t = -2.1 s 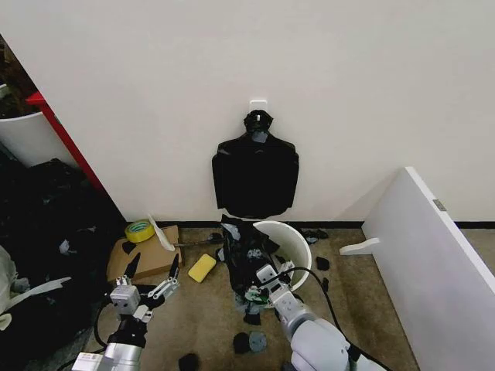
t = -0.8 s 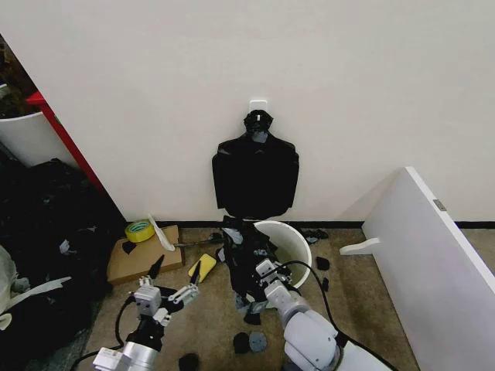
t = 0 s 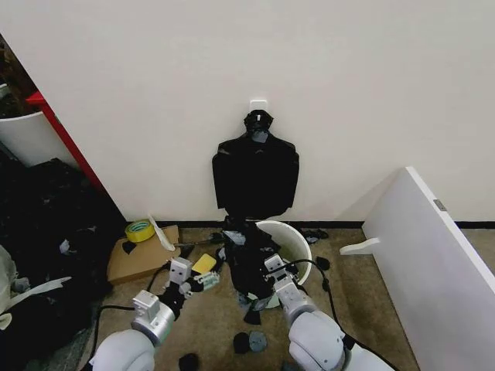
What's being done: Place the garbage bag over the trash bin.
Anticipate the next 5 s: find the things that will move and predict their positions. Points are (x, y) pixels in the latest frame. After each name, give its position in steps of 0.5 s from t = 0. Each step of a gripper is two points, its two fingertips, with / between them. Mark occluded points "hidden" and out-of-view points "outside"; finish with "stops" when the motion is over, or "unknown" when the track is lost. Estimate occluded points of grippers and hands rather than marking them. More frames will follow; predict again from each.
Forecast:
black garbage bag: (250, 260) (250, 260) (250, 260) (251, 260) (252, 260) (249, 253) (249, 245) (258, 247) (259, 251) (255, 251) (254, 250)
white round trash bin: (275, 263) (275, 263) (275, 263) (276, 263) (276, 267) (259, 265) (250, 266) (255, 272) (255, 269) (252, 265) (251, 264)
robot's left gripper: (199, 252)/(226, 262) (218, 256)/(243, 262) (226, 252)/(249, 257) (235, 259)/(251, 262) (237, 262)/(240, 262) (220, 250)/(222, 250) (211, 249)/(212, 249) (214, 247)/(216, 247) (214, 243)/(216, 243) (213, 245)/(215, 245) (210, 246)/(212, 246)
robot's right gripper: (270, 255)/(270, 255) (270, 258)/(270, 258) (270, 257)/(270, 257) (269, 259)/(269, 259) (270, 258)/(270, 258) (274, 251)/(274, 251) (287, 237)/(287, 237) (308, 238)/(308, 238) (308, 261)/(308, 261) (302, 261)/(302, 261) (320, 258)/(304, 259)

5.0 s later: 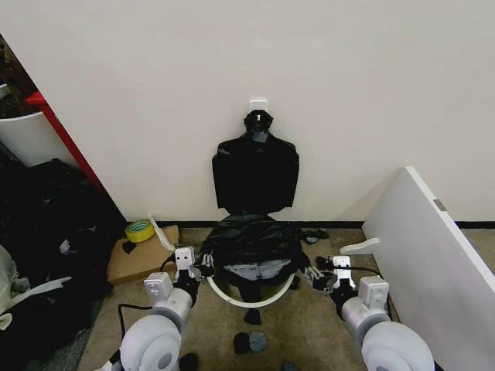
black garbage bag: (254, 250) (258, 250) (254, 249) (260, 252) (264, 255) (264, 254) (258, 255) (252, 256) (246, 255) (245, 249) (243, 242)
white round trash bin: (251, 264) (244, 262) (245, 260) (250, 264) (254, 267) (254, 267) (250, 263) (245, 258) (241, 253) (238, 249) (236, 244)
robot's left gripper: (210, 246)/(212, 246) (206, 245)/(207, 245) (207, 244)/(208, 244) (211, 246)/(212, 245) (214, 246)/(216, 246) (215, 246)/(216, 246) (211, 246)/(212, 245) (202, 242)/(203, 241) (200, 239)/(202, 238) (200, 240)/(202, 240) (195, 236)/(196, 235)
robot's right gripper: (320, 258)/(304, 259) (339, 259)/(311, 254) (328, 258)/(301, 261) (277, 271)/(252, 305) (271, 266)/(254, 293) (268, 269)/(262, 278) (266, 285)/(266, 285) (260, 308)/(260, 308) (252, 320)/(252, 320) (265, 302)/(265, 302) (265, 305)/(259, 315)

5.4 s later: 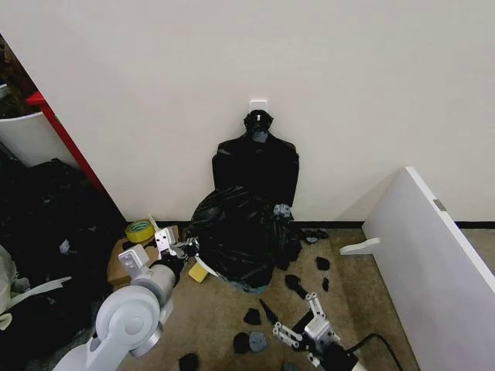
black garbage bag: (242, 237) (244, 238) (246, 239) (247, 238) (249, 236) (245, 235) (245, 237) (249, 240) (250, 240) (251, 240) (253, 236)
white round trash bin: (234, 241) (237, 242) (239, 242) (240, 241) (242, 238) (238, 236) (239, 238) (245, 241) (247, 240) (247, 240) (250, 237)
robot's left gripper: (197, 235)/(199, 234) (200, 234)/(202, 233) (201, 234)/(203, 233) (204, 234)/(205, 234) (201, 234)/(202, 233) (194, 228)/(196, 228) (200, 227)/(201, 227) (202, 227)/(204, 227) stops
robot's right gripper: (285, 282)/(263, 302) (289, 274)/(265, 287) (282, 277)/(274, 280) (280, 280)/(280, 280) (305, 265)/(305, 265) (326, 250)/(322, 251) (300, 243)/(277, 249) (304, 234)/(275, 244) (302, 234)/(293, 237) (302, 235)/(302, 235) (310, 234)/(310, 234)

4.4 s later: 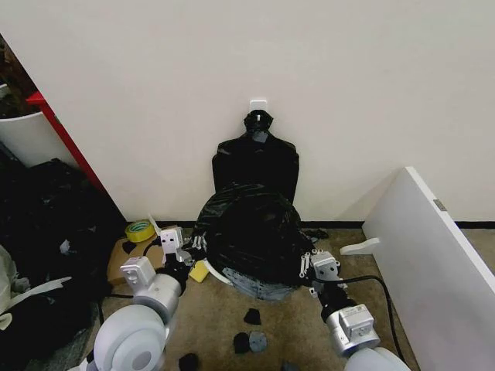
black garbage bag: (251, 240) (253, 236) (253, 236) (250, 238) (250, 237) (243, 233) (244, 234) (250, 239) (250, 242) (250, 245) (250, 249)
robot's right gripper: (301, 236)/(301, 236) (311, 233)/(311, 233) (295, 245)/(295, 245) (307, 245)/(295, 246) (335, 246)/(306, 243) (338, 246)/(305, 244) (284, 264)/(248, 290) (256, 267)/(238, 283) (251, 281)/(251, 281) (241, 304)/(241, 304) (237, 302)/(237, 302)

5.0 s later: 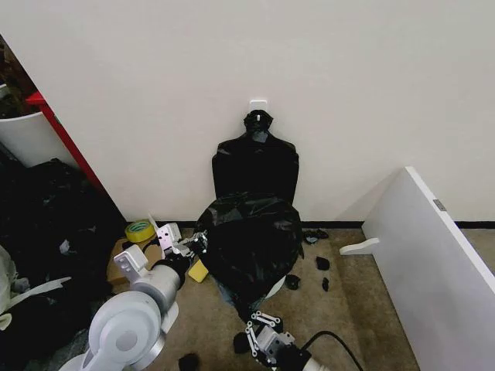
black garbage bag: (250, 248) (253, 254) (251, 248) (243, 240) (241, 240) (245, 243) (252, 250) (260, 255) (265, 260) stops
white round trash bin: (250, 248) (254, 255) (251, 251) (239, 243) (236, 242) (242, 244) (250, 251) (258, 256) (263, 261) (265, 262) (267, 263)
robot's left gripper: (206, 229)/(208, 228) (208, 232)/(210, 231) (207, 230)/(209, 230) (195, 223)/(196, 222) (193, 223)/(195, 222) (204, 219)/(205, 220) (218, 226)/(220, 226) (225, 231)/(227, 231) (227, 235)/(229, 235) (225, 231)/(226, 232) (229, 234)/(231, 235)
robot's right gripper: (236, 303)/(236, 303) (234, 316)/(234, 316) (242, 313)/(236, 319) (271, 294)/(248, 314) (277, 273)/(267, 278) (269, 266)/(269, 266) (240, 251)/(240, 251) (236, 242)/(236, 242) (234, 240)/(234, 240) (240, 253)/(240, 253) (238, 254)/(238, 254)

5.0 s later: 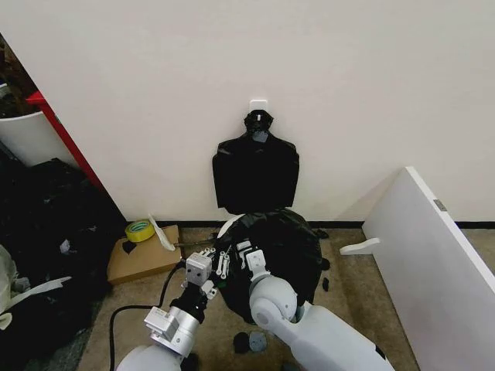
black garbage bag: (268, 262) (276, 267) (271, 263) (255, 257) (250, 266) (248, 270) (246, 272) (244, 273) stops
white round trash bin: (268, 263) (275, 267) (270, 264) (253, 259) (247, 272) (244, 277) (240, 278) stops
robot's left gripper: (230, 234)/(231, 235) (240, 236)/(242, 237) (231, 234)/(232, 235) (207, 228)/(208, 228) (211, 254)/(212, 254) (210, 261)/(211, 260) (204, 264)/(217, 258) (198, 274)/(220, 262) (193, 272)/(212, 258) (183, 268)/(204, 255) (152, 239)/(187, 237)
robot's right gripper: (238, 254)/(238, 254) (235, 254)/(235, 254) (239, 252)/(239, 253) (244, 252)/(233, 256) (275, 238)/(244, 253) (285, 233)/(250, 246) (282, 237)/(247, 250) (285, 237)/(249, 250) (287, 237)/(252, 249) (292, 235)/(256, 247) (331, 234)/(293, 240)

